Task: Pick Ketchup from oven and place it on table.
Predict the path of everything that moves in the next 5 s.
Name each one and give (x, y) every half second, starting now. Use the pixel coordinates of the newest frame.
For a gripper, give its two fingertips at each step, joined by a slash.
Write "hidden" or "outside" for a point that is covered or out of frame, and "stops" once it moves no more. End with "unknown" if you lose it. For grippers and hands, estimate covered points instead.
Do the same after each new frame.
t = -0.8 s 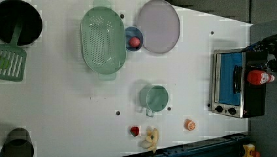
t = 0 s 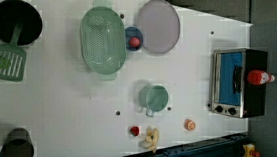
red ketchup bottle: (260, 77) (260, 77) (260, 77) (259, 77) (259, 77) hidden hidden (238, 66) (203, 80) (190, 80) (184, 78)
black robot gripper: outside outside outside outside (258, 69)/(259, 85) outside outside (226, 58)/(242, 73) (193, 74)/(207, 85) (184, 74)/(196, 87) (197, 67)/(209, 83)

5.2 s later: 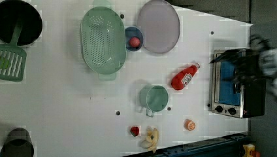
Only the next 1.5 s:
black robot gripper: (210, 63)/(222, 80) (245, 55)/(257, 75) (251, 57)/(262, 77) (250, 57)/(262, 77)

